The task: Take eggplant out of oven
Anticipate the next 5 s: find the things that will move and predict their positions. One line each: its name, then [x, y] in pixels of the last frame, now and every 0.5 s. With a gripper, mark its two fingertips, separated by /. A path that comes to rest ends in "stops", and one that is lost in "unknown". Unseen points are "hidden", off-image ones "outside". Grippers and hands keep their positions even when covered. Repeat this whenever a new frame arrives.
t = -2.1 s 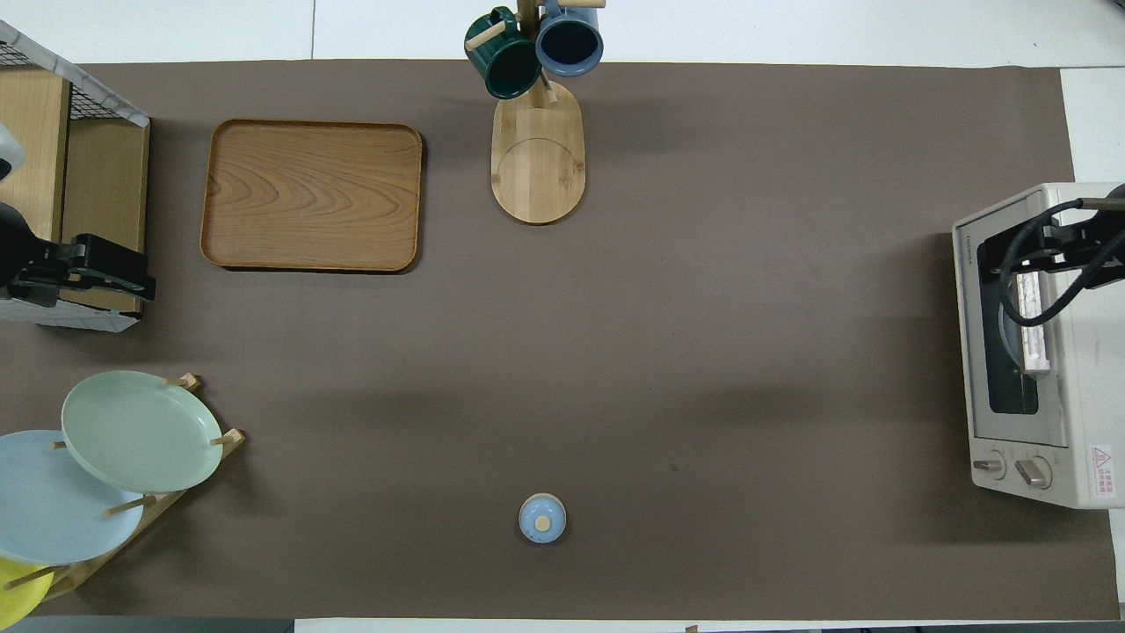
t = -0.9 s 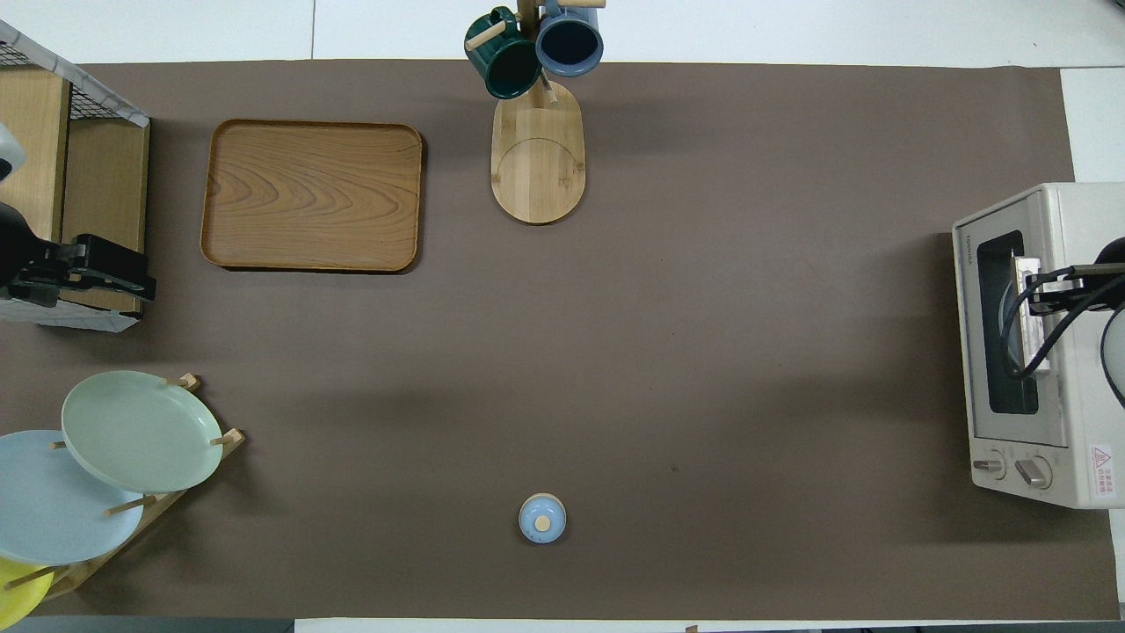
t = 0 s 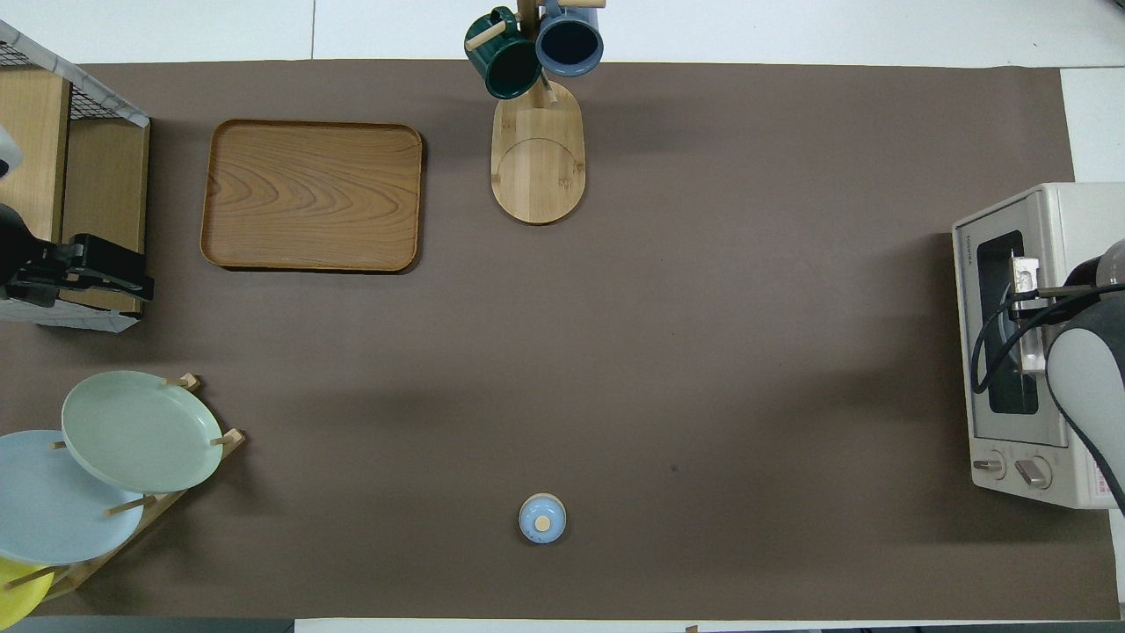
toaster oven door: [1009, 318] [981, 319] [940, 323] [919, 327] [911, 331] stops
light blue plate: hidden hidden hidden hidden [1055, 331] hidden hidden [990, 316] hidden [724, 315] [572, 342]
dark purple eggplant: hidden hidden hidden hidden hidden hidden hidden hidden hidden [745, 316] [598, 346]
robot's left gripper: [141, 287]/[47, 294] [141, 286]/[47, 293] [141, 286]/[47, 293] [141, 286]/[47, 293] [140, 282]/[47, 289] [140, 280]/[46, 287] [139, 275]/[46, 282] [139, 274]/[46, 281] [139, 274]/[46, 281] [138, 266]/[44, 273] [138, 261]/[44, 268]
robot's right gripper: [1027, 318]/[1026, 318] [980, 319]/[980, 319] [893, 319]/[892, 319] [841, 314]/[840, 314] [817, 297]/[816, 297] [883, 289]/[842, 290] [946, 311]/[902, 311] [922, 317]/[911, 318] [851, 311]/[849, 311] [657, 334]/[656, 335] [497, 343]/[495, 343]

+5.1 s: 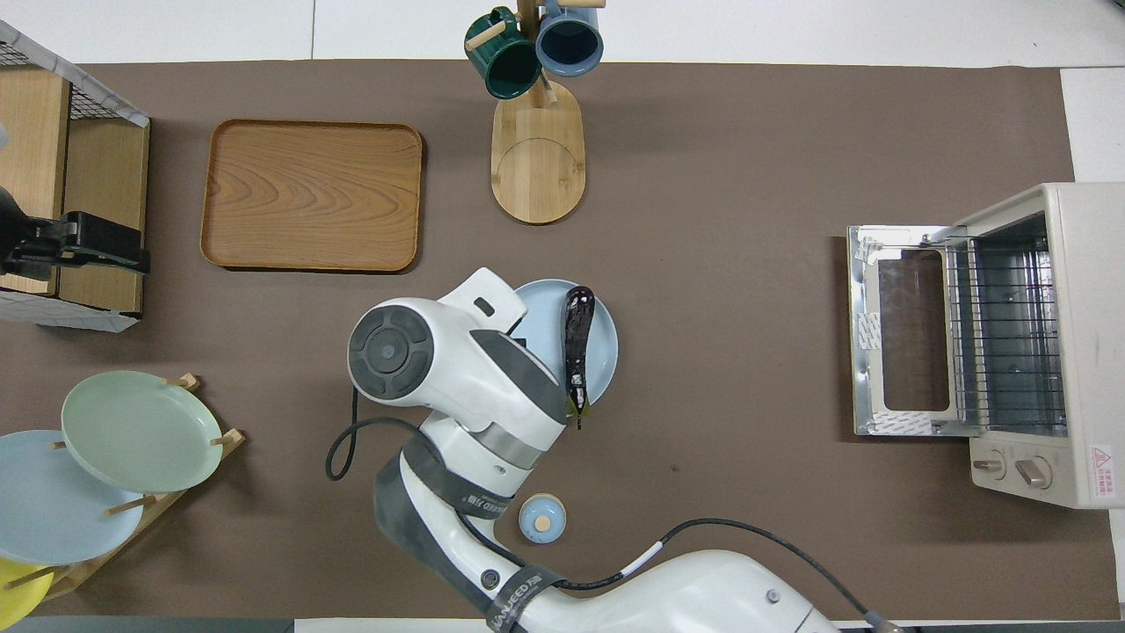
toaster oven door: [911, 331] [911, 331] [911, 331] [911, 331] [911, 330] [928, 327] [995, 318] [1009, 318] stops
light blue plate: [550, 346] [522, 361] stops
dark purple eggplant: [577, 350] [541, 364] hidden [521, 366] [524, 366] [524, 366] [524, 366] [524, 365] [511, 348] [419, 276] [314, 199]
robot's left gripper: [137, 259]/[43, 267] [137, 256]/[44, 264] [142, 252]/[49, 260] [270, 264]/[185, 266] [437, 284]/[366, 280] [523, 326]/[459, 325] [548, 342]/[487, 348] [548, 350]/[500, 358] [533, 347]/[513, 351] [417, 236]/[395, 243] [314, 172]/[294, 178]
robot's right gripper: [485, 353]/[483, 353] [471, 346]/[447, 346] [643, 261]/[637, 262] [771, 303]/[770, 303] [829, 310]/[828, 310] [854, 304]/[854, 304] [984, 286]/[983, 286] [1011, 296]/[1011, 296] [1059, 279]/[1027, 284] outside/[1026, 302] [1117, 286]/[1014, 300]

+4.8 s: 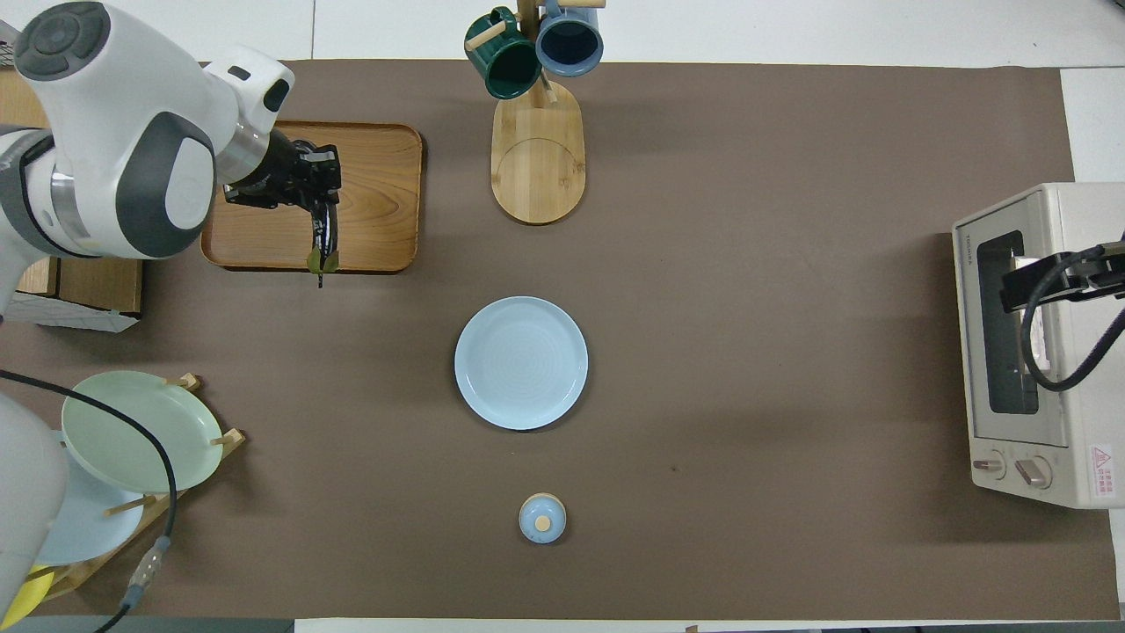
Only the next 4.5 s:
dark purple eggplant: [322, 211] [304, 183] stops
robot's left gripper: [331, 193]/[309, 200] [311, 169]/[292, 174] [317, 170]/[294, 176] [305, 131]/[243, 146] [188, 140]/[106, 162] [176, 248]/[87, 269] [181, 319]/[90, 339] [137, 325]/[37, 348] [148, 302]/[51, 323] [146, 303]/[49, 320]

